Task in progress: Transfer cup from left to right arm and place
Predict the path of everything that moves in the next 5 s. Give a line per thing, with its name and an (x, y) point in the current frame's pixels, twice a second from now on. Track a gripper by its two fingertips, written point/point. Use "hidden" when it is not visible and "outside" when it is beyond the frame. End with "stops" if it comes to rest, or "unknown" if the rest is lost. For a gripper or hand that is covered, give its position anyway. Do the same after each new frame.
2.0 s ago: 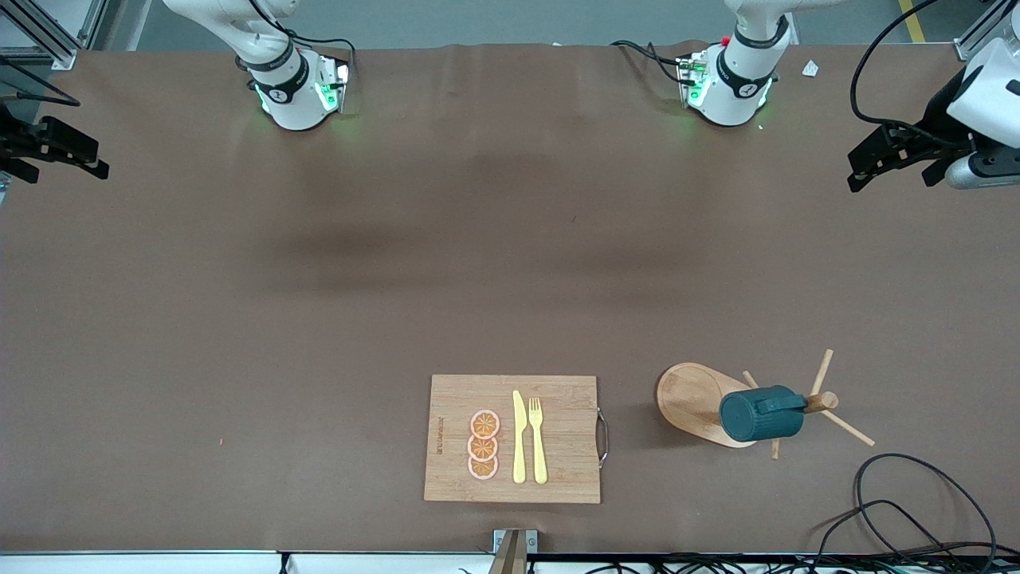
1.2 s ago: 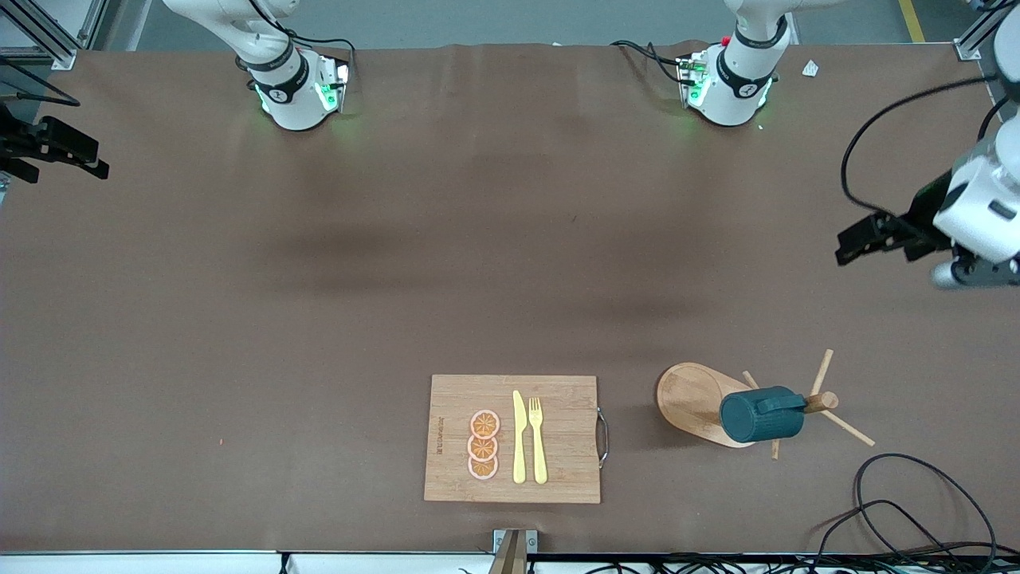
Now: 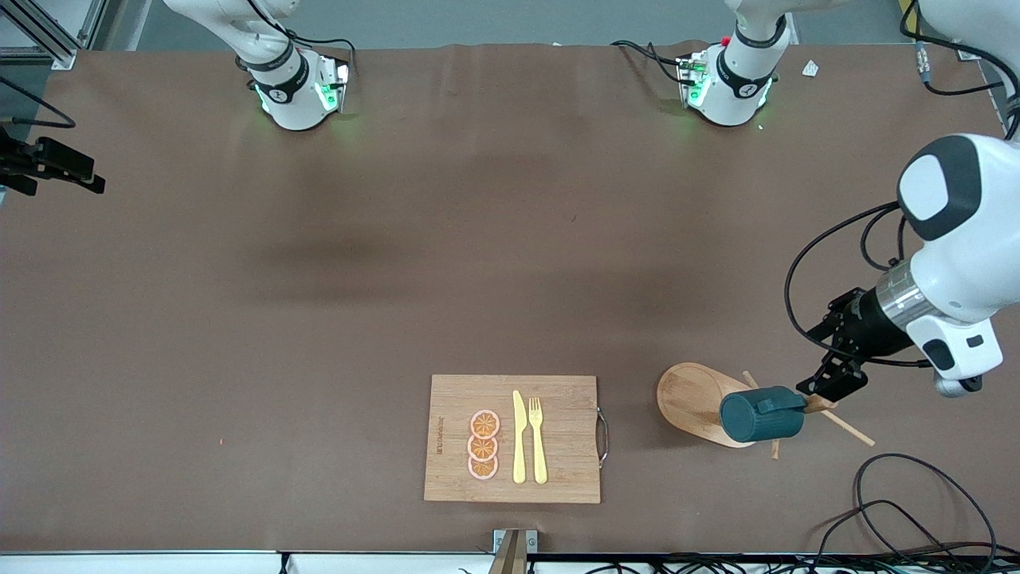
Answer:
dark teal cup: (762, 413) (762, 413) (762, 413) (762, 414) (761, 416) (760, 418) (753, 421) (721, 416) (680, 404) (600, 377) (530, 349)
robot's left gripper: (803, 391)/(810, 341) (797, 422)/(788, 368) (786, 437)/(767, 383) (777, 439)/(759, 386) (774, 443)/(756, 391) (773, 445)/(757, 399) (768, 447)/(752, 401) (734, 443)/(721, 396) (695, 432)/(688, 385) (593, 396)/(605, 357) (513, 364)/(540, 335)
robot's right gripper: (38, 191)/(101, 188) (55, 231)/(113, 232) (58, 252)/(116, 252) stops

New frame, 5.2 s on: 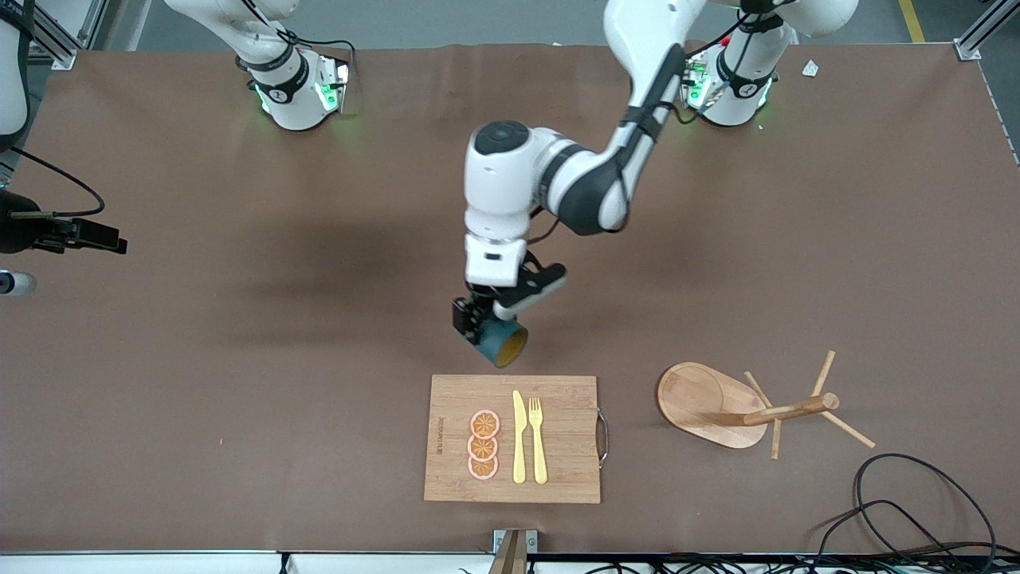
dark teal cup: (499, 336) (476, 324) (462, 314) (463, 309) (464, 305) (464, 305) (464, 305) (464, 305) (456, 305) (379, 306) (295, 308)
robot's left gripper: (471, 339)/(506, 319) (449, 323)/(489, 316) (451, 321)/(486, 320) (448, 314)/(485, 310) (445, 294)/(486, 286) (477, 263)/(509, 241) (523, 230)/(550, 201) (578, 230)/(603, 197) (681, 294)/(712, 251) (832, 326)/(879, 287) (915, 296)/(984, 270)
robot's right gripper: (65, 248)/(122, 248) (66, 248)/(123, 248) (139, 269)/(191, 273) (218, 288)/(265, 292) (294, 299)/(341, 298) (367, 298)/(411, 301) (418, 298)/(459, 302) (436, 300)/(455, 303) (445, 303)/(447, 302) (358, 317)/(360, 315) (270, 324)/(271, 323)

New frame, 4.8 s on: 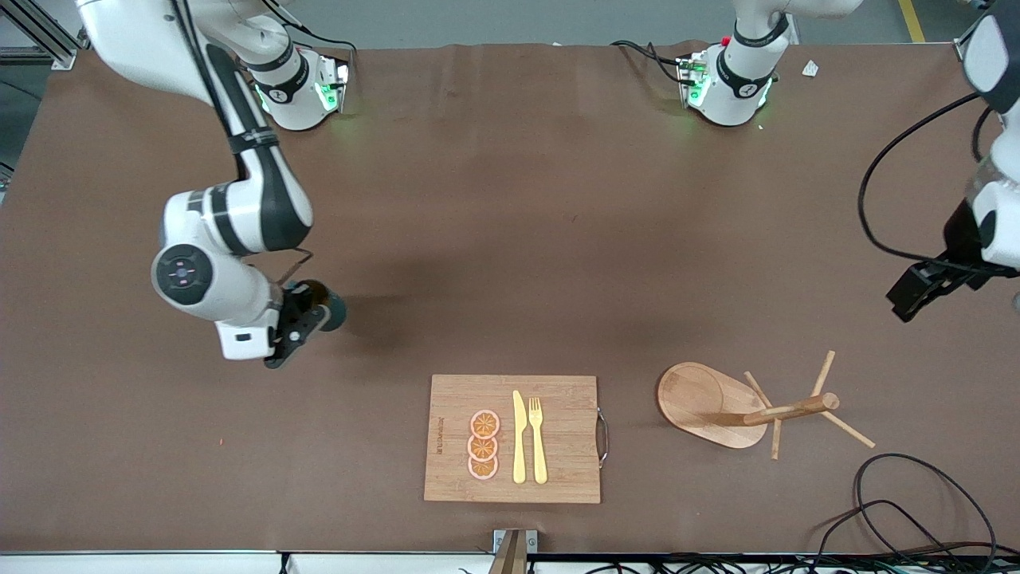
dark teal cup: (319, 308) (248, 309) (221, 302) (226, 295) stops
robot's left gripper: (902, 316)/(965, 287) (918, 239)/(988, 224) (903, 211)/(974, 203) (875, 209)/(945, 205) (862, 208)/(932, 206) (863, 210)/(934, 208) (876, 215)/(949, 210) (864, 217)/(935, 212) (857, 217)/(926, 214) (857, 204)/(926, 201) (857, 204)/(926, 200)
robot's right gripper: (301, 322)/(302, 320) (231, 329)/(232, 327) (209, 320)/(210, 318) (216, 311)/(216, 309) (223, 311)/(223, 309) (219, 315)/(224, 290) (160, 310)/(188, 267) (104, 290)/(156, 265) (69, 274)/(129, 266) (51, 264)/(114, 257) (50, 237)/(112, 231)

